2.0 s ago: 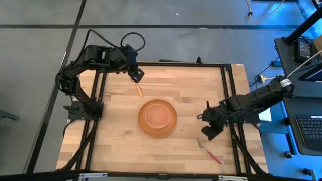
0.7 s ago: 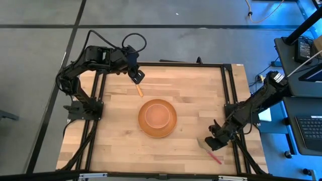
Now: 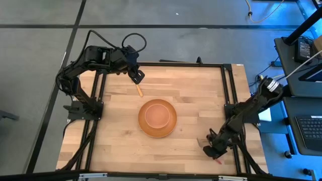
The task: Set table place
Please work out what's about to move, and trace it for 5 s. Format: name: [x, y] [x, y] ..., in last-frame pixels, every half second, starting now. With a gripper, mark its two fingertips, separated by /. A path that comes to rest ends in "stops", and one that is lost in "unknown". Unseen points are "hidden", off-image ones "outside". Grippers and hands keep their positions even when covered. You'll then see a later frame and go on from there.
robot's right gripper: [214, 160]/[216, 159] [211, 159]/[213, 158] [210, 161]/[212, 160] [210, 160]/[212, 159] [210, 159]/[211, 158] [213, 148]/[214, 146] [214, 146]/[215, 145] [211, 143]/[213, 142] [214, 149]/[217, 145] [215, 153]/[218, 149] [215, 154]/[218, 150]

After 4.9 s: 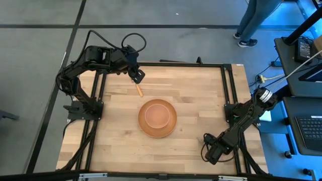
fork with pink handle: [211, 146] [211, 146] [211, 146] [213, 143] [214, 141] [215, 139] stops
robot's right gripper: [215, 154]/[218, 150] [214, 156]/[217, 152] [212, 153]/[213, 151] [216, 145]/[216, 145] [212, 130]/[212, 130] [212, 141]/[214, 140] [211, 141]/[213, 140] [218, 141]/[220, 140] [221, 140]/[223, 138] [222, 142]/[224, 140] [220, 143]/[222, 142]

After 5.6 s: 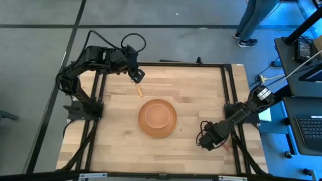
fork with pink handle: [217, 139] [217, 139] [215, 136] [202, 123] [190, 112] [189, 114] [187, 116] [186, 116] [185, 116] stops
robot's right gripper: [218, 141]/[220, 139] [218, 141]/[220, 139] [217, 135]/[218, 134] [201, 122]/[202, 122] [189, 115]/[191, 115] [189, 117]/[190, 117] [186, 119]/[188, 119] [184, 119]/[186, 119] [184, 121]/[186, 121] [183, 118]/[185, 118] [187, 117]/[187, 116]

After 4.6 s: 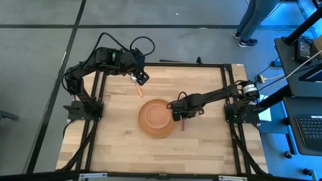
robot's right gripper: [185, 118]/[187, 117] [187, 116]/[187, 116] [186, 109]/[186, 109] [184, 107]/[184, 107] [177, 104]/[177, 104] [178, 104]/[178, 104] [180, 105]/[180, 105] [175, 104]/[175, 104] [180, 105]/[180, 105] [179, 108]/[179, 108] [178, 112]/[178, 112]

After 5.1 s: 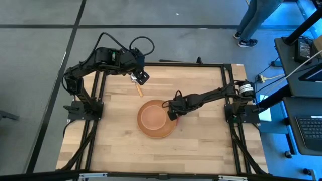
fork with pink handle: [180, 112] [182, 115] [184, 118] stops
robot's left gripper: [141, 65]/[143, 67] [141, 65]/[143, 67] [141, 65]/[143, 67] [141, 65]/[143, 67] [141, 65]/[143, 67] [141, 66]/[143, 67] [134, 68]/[136, 69] [134, 75]/[136, 75] [136, 86]/[138, 86] [138, 85]/[140, 84] [140, 87]/[142, 87]
robot's right gripper: [178, 112]/[178, 112] [179, 117]/[179, 117] [181, 122]/[181, 122] [182, 124]/[182, 124] [182, 124]/[182, 124] [177, 103]/[178, 102] [178, 96]/[178, 96] [179, 99]/[180, 99] stops

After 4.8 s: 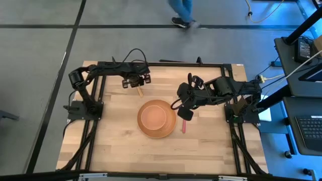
spoon with orange handle: [137, 85] [137, 85] [135, 86] [133, 86] [132, 86] stops
robot's left gripper: [139, 86]/[141, 85] [139, 88]/[141, 87] [137, 88]/[139, 88] [140, 87]/[141, 87] [139, 88]/[141, 87] [130, 85]/[132, 86] [131, 82]/[133, 83] [133, 84]/[134, 85] [132, 85]/[133, 86] [131, 88]/[132, 89] [132, 85]/[133, 86]

